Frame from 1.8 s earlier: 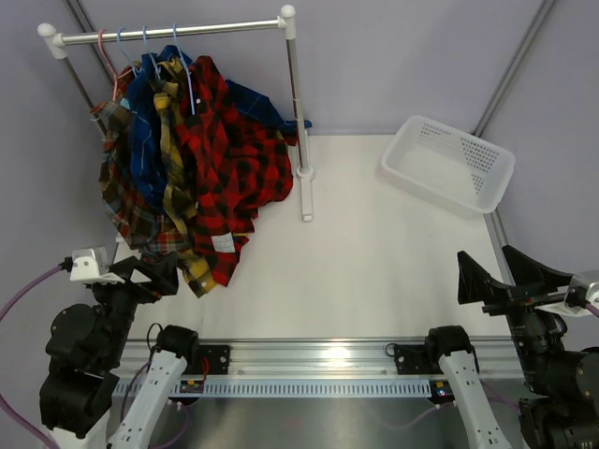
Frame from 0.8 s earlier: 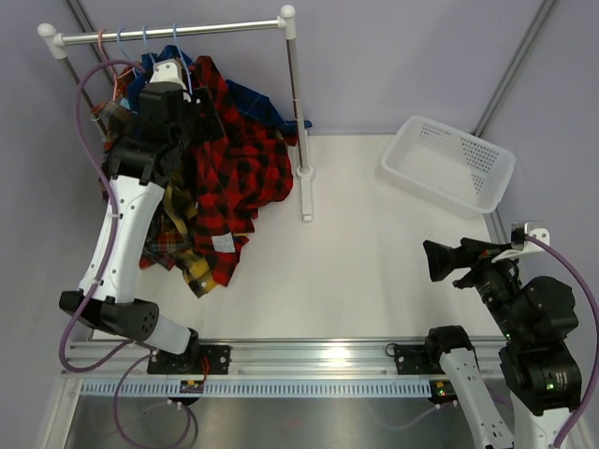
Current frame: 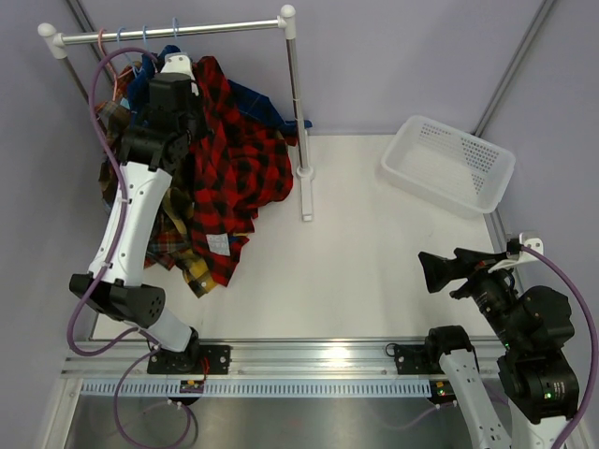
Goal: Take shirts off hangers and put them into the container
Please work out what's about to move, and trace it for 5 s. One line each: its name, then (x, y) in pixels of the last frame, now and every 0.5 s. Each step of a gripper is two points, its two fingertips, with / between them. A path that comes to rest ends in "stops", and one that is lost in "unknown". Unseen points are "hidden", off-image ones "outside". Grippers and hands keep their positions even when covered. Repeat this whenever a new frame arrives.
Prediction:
red and black plaid shirt: (233, 168) (231, 178) (240, 196) (265, 225) (292, 258) (302, 272) (302, 272) (304, 272) (307, 271) (311, 269) (315, 267)
light blue hanger: (192, 80) (199, 104) (218, 126) (255, 143) (303, 173) (330, 199) (331, 201) (332, 200) (340, 198) (352, 197) (359, 197)
yellow plaid shirt: (192, 173) (194, 173) (197, 172) (204, 170) (210, 168) stops
robot's left gripper: (197, 121)/(198, 121) (187, 121)/(188, 121) (197, 175)/(199, 176) (190, 182)/(191, 183) (273, 209)/(274, 210) (300, 227)/(301, 228) (297, 224)/(298, 225) (297, 225)/(297, 226) (294, 224)/(295, 225) (277, 210)/(299, 230) (260, 214)/(283, 232)
robot's right gripper: (422, 252)/(455, 248) (420, 254)/(453, 249) (418, 253)/(450, 250) (420, 251)/(452, 247) (418, 234)/(451, 230) (391, 197)/(417, 190) (330, 187)/(353, 178) (311, 175)/(323, 169) (316, 177)/(319, 176) (350, 164)/(352, 164) (363, 163)/(365, 163)

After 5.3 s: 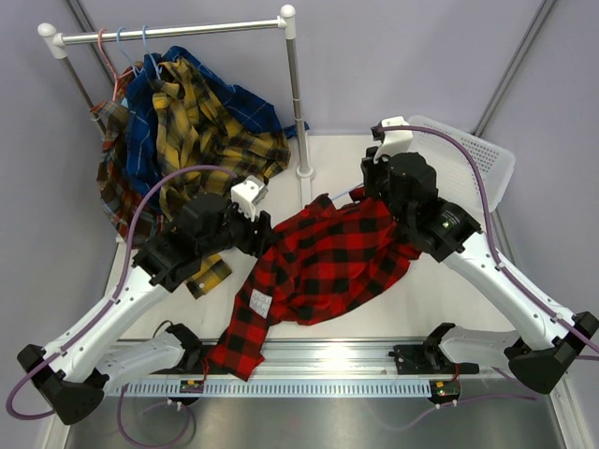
red and black plaid shirt: (318, 266) (318, 266) (329, 256) (334, 264) (329, 273) stops
light blue hanger: (363, 196) (365, 195) (372, 192) (367, 194) (351, 205) (341, 210) (323, 209) (301, 203) (265, 167) (236, 110) (248, 81)
robot's left gripper: (265, 225)/(279, 236) (267, 245)/(267, 245) (250, 253)/(250, 253) (246, 250)/(272, 264) (256, 212)/(280, 234) (290, 232)/(300, 241) (291, 233)/(291, 233) (270, 236)/(270, 236) (239, 217)/(239, 217) (222, 154)/(222, 154) (239, 125)/(239, 125)
robot's right gripper: (364, 164)/(366, 164) (369, 164)/(371, 163) (394, 158)/(396, 158) (389, 150)/(391, 150) (350, 173)/(352, 173) (337, 175)/(339, 175) (334, 181)/(350, 175) (367, 203)/(393, 197) (349, 232)/(373, 232) (358, 235)/(390, 236) (367, 238)/(399, 239)

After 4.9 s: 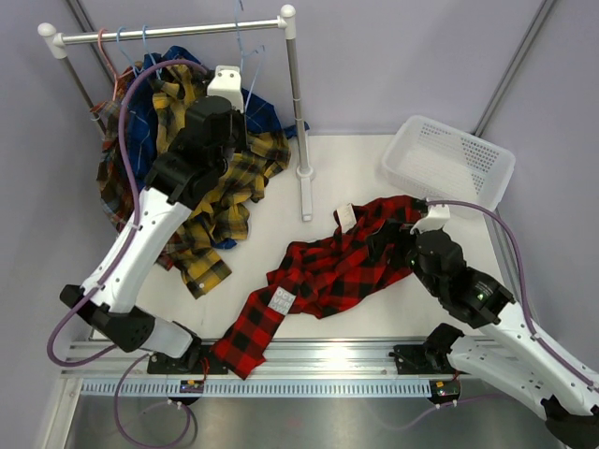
red and black plaid shirt: (328, 271) (328, 271) (328, 271) (329, 269) (328, 262) (425, 129) (481, 80) (494, 65) (499, 75) (491, 107) (473, 140)
light blue hanger: (247, 80) (254, 92) (256, 86) (256, 95) stops
robot's left gripper: (237, 124)/(237, 124) (230, 130)/(254, 131) (180, 152)/(222, 152) (175, 188)/(215, 188) (162, 188)/(203, 184) (160, 187)/(201, 183) (164, 188)/(204, 184) stops
robot's right gripper: (367, 237)/(399, 238) (360, 247)/(392, 246) (347, 251)/(379, 254) (351, 256)/(365, 260) (357, 215)/(357, 215) (470, 27)/(470, 27) outside outside outside (492, 78)/(492, 78) (482, 96)/(482, 96)

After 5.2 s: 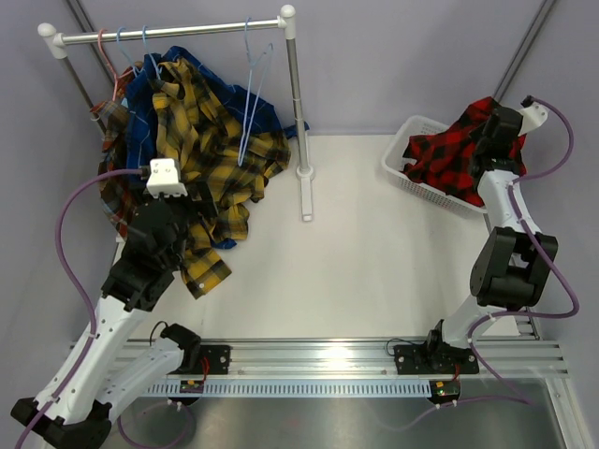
red and black plaid shirt: (464, 156) (456, 163) (449, 169) (449, 171) (449, 171) (450, 170) stops
yellow plaid shirt: (210, 168) (210, 168) (210, 168) (210, 168) (210, 168) (210, 168) (210, 168) (212, 169) (213, 166) (215, 179) (225, 201)
light blue hanger: (163, 86) (163, 86) (163, 86) (163, 86) (163, 86) (163, 86) (163, 86) (168, 85) (170, 74) (180, 110) (220, 167)
robot's left gripper: (167, 188)/(207, 184) (166, 188)/(207, 184) (166, 188)/(207, 184) (167, 188)/(207, 184) (168, 188)/(208, 185) (152, 145)/(196, 139) (152, 140)/(184, 134) (175, 132)/(176, 132) (178, 121)/(178, 121) (175, 156)/(175, 156) (213, 231)/(213, 231)
robot's right gripper: (485, 127)/(485, 127) (454, 146)/(454, 146) (441, 159)/(443, 161) (438, 153)/(452, 164) (465, 110)/(491, 133) (458, 158)/(487, 174) (426, 187)/(454, 197) (427, 188)/(456, 198) (428, 189)/(457, 198) (428, 189)/(458, 198) (422, 188)/(452, 196)

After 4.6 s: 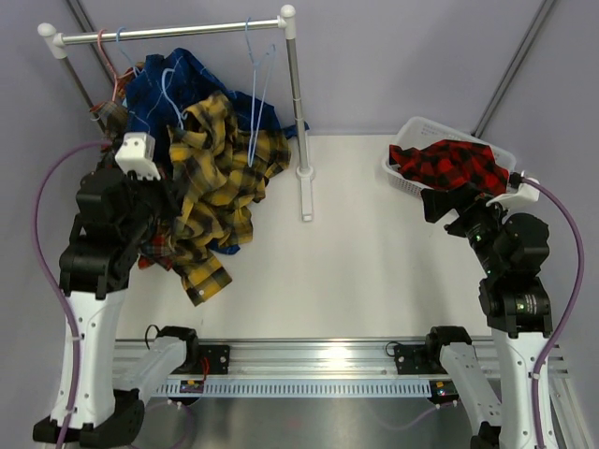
yellow plaid shirt: (216, 185) (228, 207) (264, 210) (266, 216) (267, 220) stops
light blue hanger: (184, 127) (234, 182) (315, 178) (322, 179) (327, 180) (330, 181) (333, 182) stops
robot's left gripper: (186, 185)/(186, 185) (220, 238)/(221, 238) (275, 220)/(275, 221) (297, 199)/(297, 199) (296, 210)/(296, 210) (296, 208)/(296, 208) (289, 192)/(308, 211) (318, 177)/(337, 192) (324, 184)/(324, 184) (315, 185)/(320, 189) (317, 185)/(318, 186)
robot's right gripper: (425, 190)/(454, 198) (422, 187)/(452, 195) (398, 176)/(427, 172) (360, 168)/(387, 155) (324, 152)/(348, 143) (331, 148)/(331, 148) (345, 146)/(345, 146) (339, 153)/(339, 153) (338, 153)/(338, 153) (336, 157)/(336, 156) (339, 159)/(339, 159)

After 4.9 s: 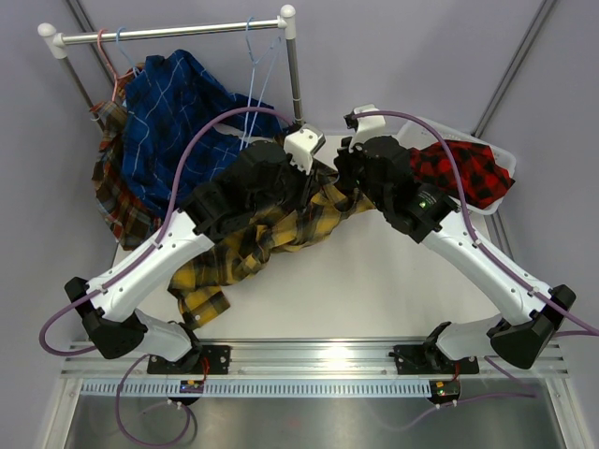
yellow plaid shirt: (266, 222) (266, 224) (278, 223) (287, 222) (285, 231) (282, 235) (282, 234) (282, 232) (282, 230) (285, 233) (287, 236)
light blue hanger: (335, 183) (337, 184) (353, 186) (368, 185) (361, 192) (355, 197) stops
robot's left gripper: (315, 184)/(319, 186) (316, 189)/(316, 189) (290, 215)/(290, 215) (261, 249)/(261, 249) (285, 189)/(315, 205) (308, 185)/(324, 218) (325, 212)/(329, 238) (325, 230)/(325, 230) (298, 236)/(298, 236) (307, 263)/(307, 263) (313, 259)/(313, 259)
robot's right gripper: (339, 159)/(339, 159) (342, 160)/(342, 160) (350, 160)/(351, 160) (392, 144)/(392, 144) (377, 155)/(378, 155) (360, 162)/(361, 162) (357, 161)/(357, 161) (363, 158)/(363, 158) (381, 143)/(381, 143) (387, 146)/(388, 146) (389, 146)/(389, 146)

